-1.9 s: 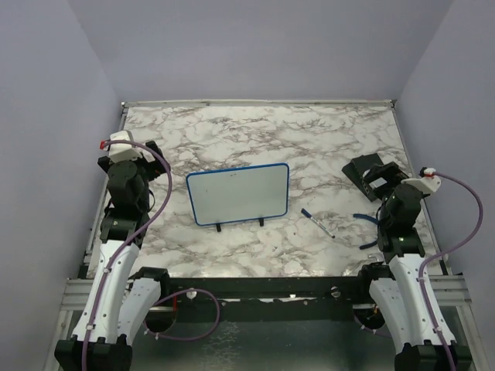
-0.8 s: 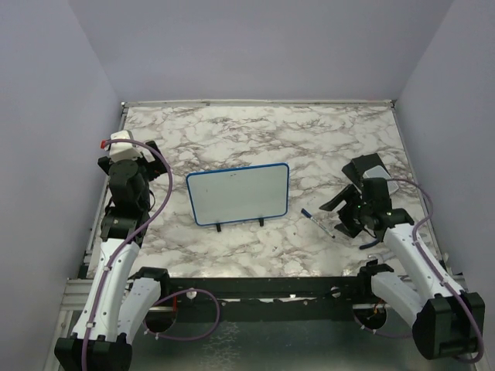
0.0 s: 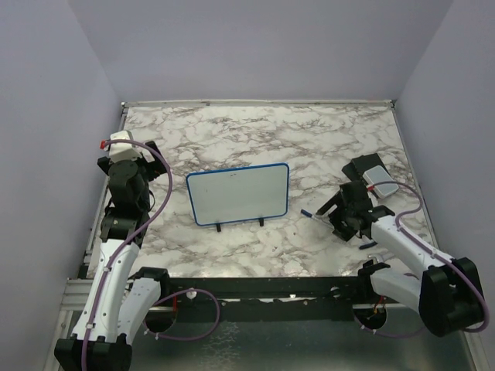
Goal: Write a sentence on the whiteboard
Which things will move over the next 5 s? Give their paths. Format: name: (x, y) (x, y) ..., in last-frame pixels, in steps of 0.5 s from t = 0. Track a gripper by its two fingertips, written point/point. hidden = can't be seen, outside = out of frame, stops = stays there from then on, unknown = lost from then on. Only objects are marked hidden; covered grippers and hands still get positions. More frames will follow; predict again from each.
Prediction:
white marker pen: (322, 221) (323, 213) (322, 211) (322, 211) (321, 188) (313, 166) (302, 158) (296, 156) (284, 160) (277, 195) (276, 208)
blue marker cap: (306, 213) (306, 216) (306, 216) (311, 221) (313, 202) (307, 184) (297, 177) (292, 175) (274, 178) (262, 206) (261, 216)
robot's left gripper: (126, 160)/(156, 150) (126, 159)/(156, 150) (130, 159)/(161, 151) (134, 158)/(165, 151) (167, 125)/(197, 129) (277, 159)/(296, 174) (294, 174)/(304, 181) (297, 181)/(299, 183) (278, 181)/(279, 181) (263, 215)/(263, 216) (261, 225)/(261, 226)
robot's right gripper: (319, 213)/(334, 231) (325, 196)/(341, 211) (333, 202)/(340, 208) (334, 201)/(334, 201) (338, 177)/(339, 177) (320, 142)/(321, 142) (303, 133)/(304, 133) (302, 132)/(302, 132) (297, 138)/(312, 135) (286, 178)/(294, 171) (277, 204)/(279, 199)

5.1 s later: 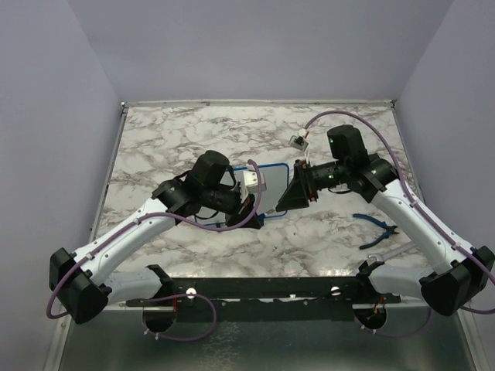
white marker pen: (275, 209) (275, 209) (275, 209) (276, 209) (279, 205) (286, 197) (295, 190) (304, 183) (306, 180) (309, 178) (305, 176)
blue marker cap: (261, 217) (261, 217) (261, 218) (261, 216) (265, 212) (257, 221) hidden hidden hidden (265, 260) (265, 260)
robot's left gripper: (261, 224)/(261, 225) (261, 225)/(262, 226) (262, 219)/(263, 229) (264, 223)/(264, 224) (266, 217)/(267, 218) (258, 228)/(258, 230) (258, 228)/(258, 229) (266, 254)/(266, 255) (263, 258)/(265, 261) (262, 249)/(271, 261) (248, 152)/(265, 160)
robot's right gripper: (276, 209)/(278, 204) (276, 208)/(277, 208) (276, 210)/(276, 209) (276, 210)/(276, 209) (283, 204)/(283, 203) (294, 195)/(295, 194) (303, 187)/(304, 186) (310, 182)/(311, 181) (309, 181)/(311, 180) (312, 180)/(313, 180) (314, 177)/(316, 176)

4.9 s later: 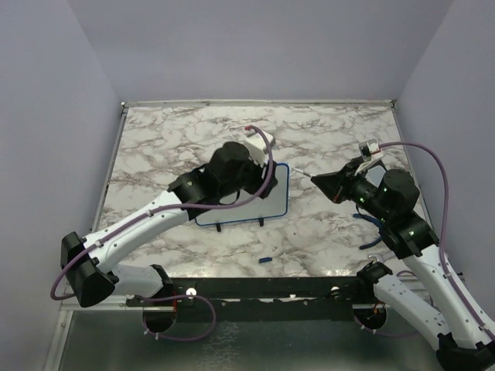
white marker pen: (309, 175) (286, 180) (245, 191) (218, 192) (211, 189) stops
robot's left gripper: (262, 173)/(278, 183) (188, 136)/(208, 138) (161, 166)/(180, 161) (169, 176)/(183, 173) (173, 176)/(186, 175) stops
robot's right gripper: (313, 177)/(315, 177) (307, 174)/(308, 174) (243, 201)/(244, 199) (219, 192)/(221, 191) (211, 190)/(213, 189) (210, 189)/(211, 187) (211, 187)/(213, 186) (213, 187)/(215, 186) (218, 187)/(220, 186) (213, 191)/(215, 189) (210, 188)/(211, 187)

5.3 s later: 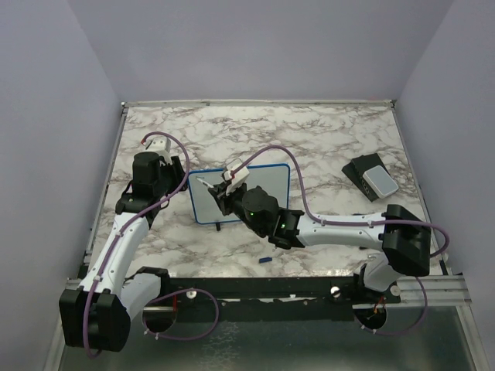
white marker pen: (210, 186) (211, 188) (211, 191) (214, 197) (217, 197) (215, 192) (212, 192) (212, 190) (214, 191) (216, 191) (219, 192)
robot's right gripper: (210, 188)/(212, 187) (211, 188)/(213, 187) (212, 191)/(214, 190) (212, 197)/(214, 196) (218, 197)/(220, 196) (215, 194)/(216, 192) (212, 193)/(213, 192) (214, 191)/(215, 190) (215, 191)/(217, 189) (216, 193)/(218, 191) (220, 194)/(222, 192)

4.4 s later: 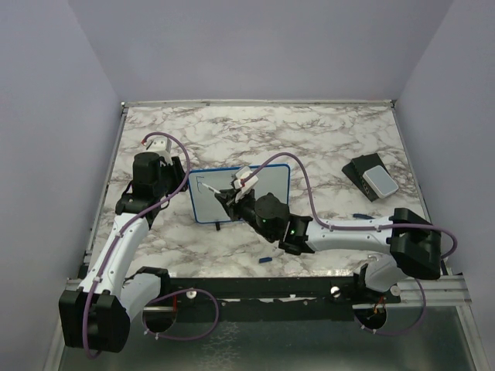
white marker pen: (216, 191) (219, 192) (221, 193) (220, 194) (218, 194) (219, 191) (220, 189) (221, 189) (221, 192) (224, 194) (229, 197)
robot's right gripper: (216, 193)/(218, 192) (220, 194)/(222, 193) (222, 195)/(223, 194) (221, 196)/(223, 194) (219, 195)/(221, 193) (219, 192)/(221, 191) (222, 190)/(224, 189) (222, 191)/(224, 190) (222, 193)/(224, 191) (224, 196)/(226, 195) (229, 199)/(230, 197)

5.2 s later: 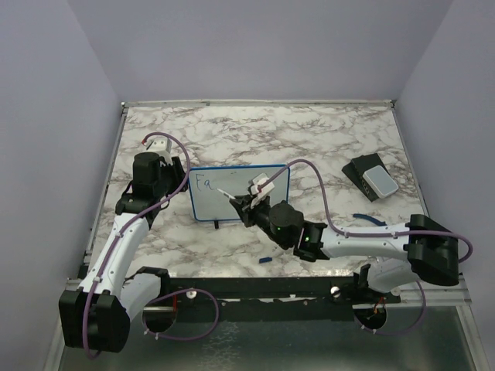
white marker pen: (231, 197) (231, 194) (229, 193) (228, 192) (228, 190) (227, 192) (228, 194) (229, 191) (228, 188) stops
robot's right gripper: (231, 199)/(233, 197) (233, 196)/(235, 195) (232, 194)/(234, 193) (229, 194)/(231, 193) (228, 192)/(230, 190) (229, 193)/(231, 191) (229, 194)/(231, 193) (230, 192)/(232, 191) stops

